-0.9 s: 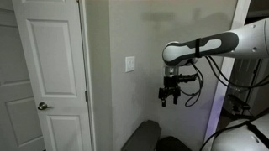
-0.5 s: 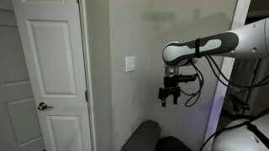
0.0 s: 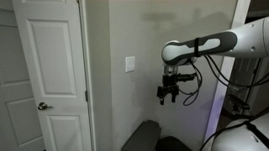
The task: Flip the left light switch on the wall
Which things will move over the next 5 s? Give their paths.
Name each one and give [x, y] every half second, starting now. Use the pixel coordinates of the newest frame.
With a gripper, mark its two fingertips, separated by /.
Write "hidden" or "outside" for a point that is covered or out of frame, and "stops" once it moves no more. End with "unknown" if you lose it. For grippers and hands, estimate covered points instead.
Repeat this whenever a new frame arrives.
black robot gripper: [162, 104]/[173, 102] [153, 94]/[161, 92] [143, 84]/[148, 83] [138, 76]/[139, 76] [134, 73]/[136, 73] [131, 69]/[132, 69] [130, 65]/[131, 65] [129, 64]/[131, 64] [132, 67]/[134, 67] [138, 73]/[139, 73] [142, 79]/[144, 79]

